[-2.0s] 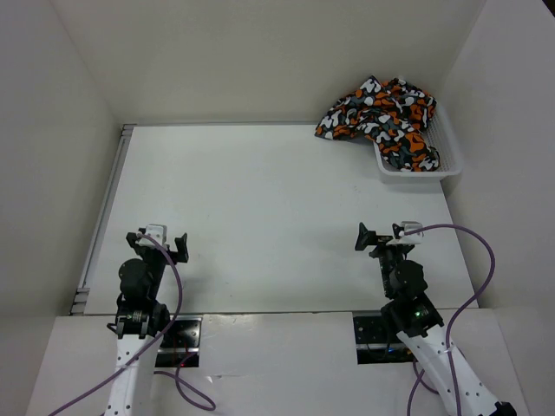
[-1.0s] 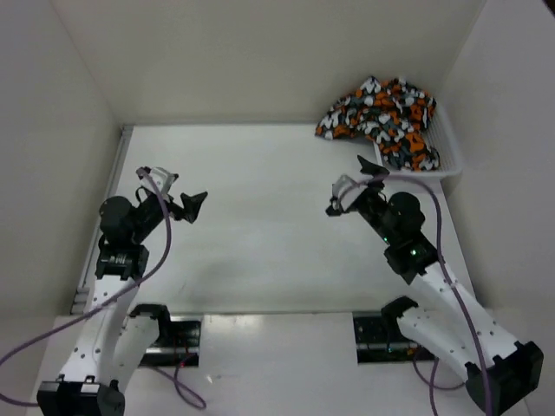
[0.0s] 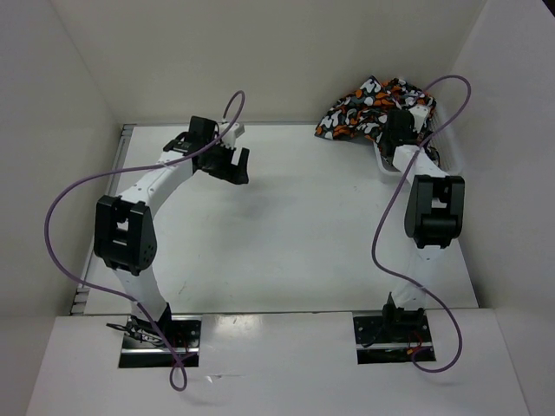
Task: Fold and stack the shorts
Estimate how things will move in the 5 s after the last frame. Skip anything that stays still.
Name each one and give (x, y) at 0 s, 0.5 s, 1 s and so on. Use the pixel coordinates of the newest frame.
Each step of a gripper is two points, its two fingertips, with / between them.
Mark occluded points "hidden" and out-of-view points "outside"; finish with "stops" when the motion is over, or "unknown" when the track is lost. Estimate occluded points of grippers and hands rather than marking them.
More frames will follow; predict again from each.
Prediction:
orange camouflage shorts: (387, 120) (386, 119) (383, 117) (377, 116) (370, 112) (334, 125) (262, 169) (256, 184) (256, 184) (253, 174) (241, 137)
robot's left gripper: (227, 173)/(248, 181) (225, 176)/(247, 184) (227, 170)/(248, 177) (227, 164)/(249, 172) (228, 151)/(250, 160) (221, 145)/(244, 154) (185, 164)/(211, 171) (172, 190)/(197, 192) (191, 198)/(209, 199) (200, 198)/(200, 198) (154, 113)/(154, 113)
robot's right gripper: (393, 145)/(418, 154) (410, 148)/(410, 148) (406, 140)/(406, 140) (398, 123)/(398, 123) (398, 97)/(398, 97) (312, 36)/(312, 36) (272, 135)/(295, 118) (265, 178)/(281, 166) (264, 220)/(278, 207) (280, 213)/(282, 212) (308, 143)/(308, 143)

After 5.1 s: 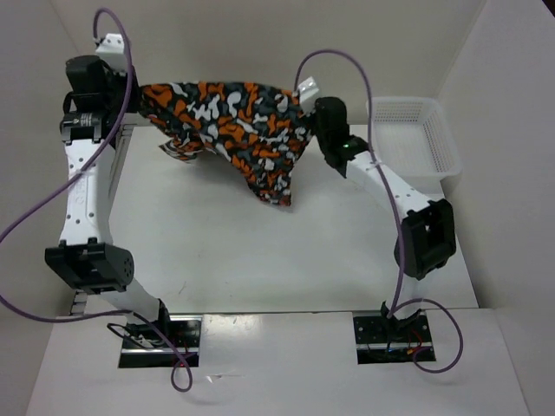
orange camouflage shorts: (238, 130) (220, 103) (220, 155) (214, 208) (214, 211) (214, 211) (214, 210) (241, 208) (258, 208) stops
robot's left gripper: (141, 91)/(141, 91) (89, 72)/(89, 72) (103, 90)/(103, 90) (154, 116)/(180, 118) (143, 209)/(173, 209) (152, 280)/(180, 281) (150, 251)/(175, 247) (160, 225)/(187, 225) (230, 260)/(245, 284) (224, 283)/(236, 309) (236, 290)/(238, 294)
robot's right gripper: (323, 116)/(323, 116) (358, 52)/(358, 52) (354, 71)/(354, 71) (311, 143)/(335, 130) (304, 201)/(324, 186) (289, 223)/(307, 213) (287, 226)/(295, 221) (334, 199)/(335, 199) (329, 206)/(330, 206) stops

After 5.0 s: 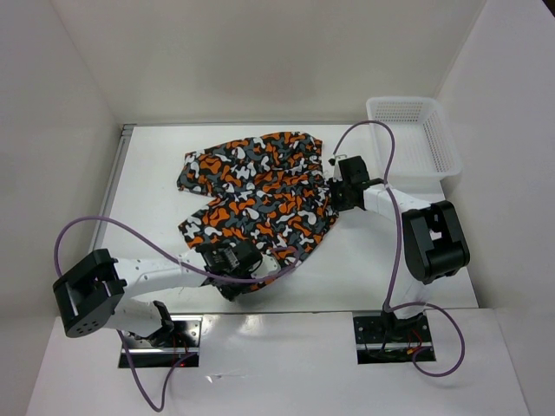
orange camouflage shorts: (261, 206) (263, 150) (266, 106) (269, 185) (269, 221) (266, 240) (264, 243) (261, 241) (259, 236) stops
robot's left gripper: (236, 290)/(238, 294) (224, 158)/(224, 158) (174, 68)/(174, 68) (184, 238)/(184, 238) (181, 263)/(191, 270) (182, 236)/(200, 246) (204, 222)/(217, 228) (191, 230)/(203, 234) (203, 164)/(217, 168) (188, 196)/(202, 199) (183, 205)/(197, 208)
robot's right gripper: (333, 207)/(334, 207) (320, 133)/(322, 133) (337, 82)/(338, 81) (341, 232)/(341, 231) (352, 261)/(356, 243) (350, 231)/(360, 207) (331, 205)/(344, 196) (325, 198)/(337, 190) (319, 173)/(333, 164) (328, 169)/(344, 159) (327, 186)/(343, 174)

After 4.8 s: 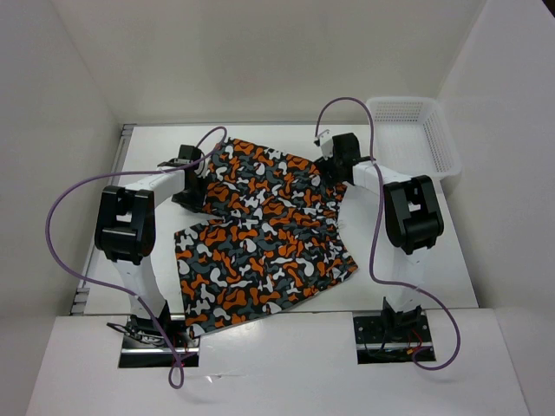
orange camouflage shorts: (260, 235) (259, 235) (255, 240) (252, 245) (251, 245) (251, 245) (257, 215) (261, 202) (262, 224) (264, 236) (268, 241)
robot's left gripper: (183, 205)/(198, 208) (182, 208)/(196, 211) (194, 138)/(213, 142) (221, 145)/(239, 149) (227, 145)/(248, 151) (242, 148)/(242, 148) (226, 103)/(226, 103) (213, 103)/(213, 103) (205, 184)/(205, 184) (194, 248)/(194, 248) (192, 260)/(192, 260)
robot's right gripper: (329, 180)/(344, 169) (330, 181)/(333, 178) (324, 191)/(324, 191) (314, 201)/(314, 201) (315, 203)/(315, 203) (314, 201)/(314, 201) (328, 162)/(328, 162) (338, 151)/(338, 151) (341, 186)/(341, 186) (341, 236)/(341, 236) (349, 252)/(349, 251)

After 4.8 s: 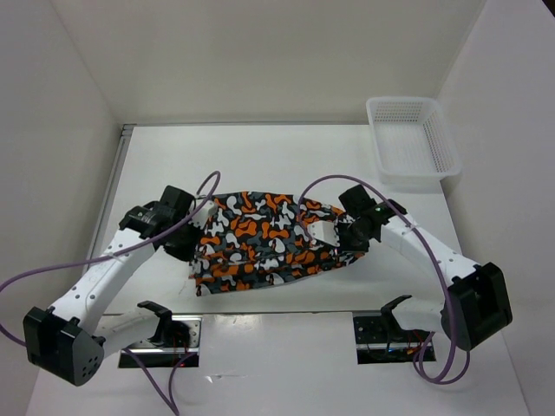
orange camouflage shorts: (267, 241) (269, 241) (270, 242) (269, 242) (268, 241) (268, 240) (268, 233) (266, 216) (265, 205) stops
robot's left gripper: (193, 258)/(193, 258) (191, 255)/(198, 260) (210, 253)/(217, 258) (202, 278)/(207, 282) (200, 271)/(206, 276) (195, 211)/(208, 215) (195, 214)/(207, 217) (188, 183)/(201, 185) (182, 196)/(196, 198) (185, 206)/(200, 209) (185, 204)/(201, 207)
robot's right gripper: (348, 248)/(348, 248) (345, 255)/(341, 231) (317, 213)/(317, 212) (320, 212)/(320, 212) (314, 172)/(319, 168) (334, 209)/(351, 198) (342, 229)/(352, 223) (332, 186)/(350, 177) (336, 203)/(355, 204) (339, 217)/(351, 219) (346, 215)/(346, 215)

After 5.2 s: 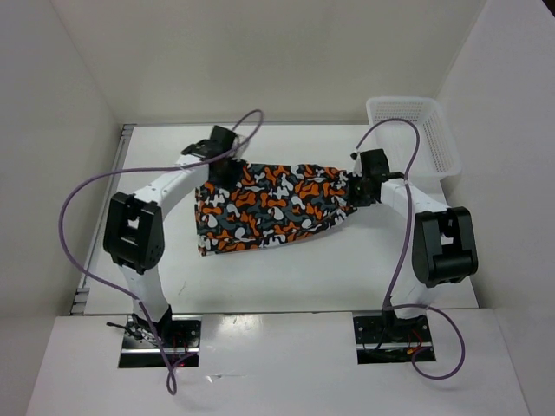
orange camouflage shorts: (269, 205) (286, 201) (307, 194) (311, 192) (307, 191) (294, 191) (290, 191) (271, 190) (270, 190) (265, 188) (264, 188)
robot's left gripper: (217, 183)/(232, 190) (276, 188)/(288, 196) (268, 192)/(282, 201) (263, 202)/(275, 208) (267, 206)/(269, 207) (258, 202)/(259, 202) (256, 202)/(259, 202) (219, 178)/(233, 179) (244, 168)/(262, 175) (232, 172)/(240, 174) (219, 167)/(242, 175)
robot's right gripper: (349, 205)/(349, 205) (362, 188)/(363, 188) (383, 175)/(383, 175) (379, 159)/(380, 159) (317, 167)/(318, 166) (279, 179)/(279, 178) (259, 199)/(266, 188) (258, 195)/(268, 176) (287, 221)/(295, 206) (301, 230)/(301, 230) (300, 207)/(303, 202)

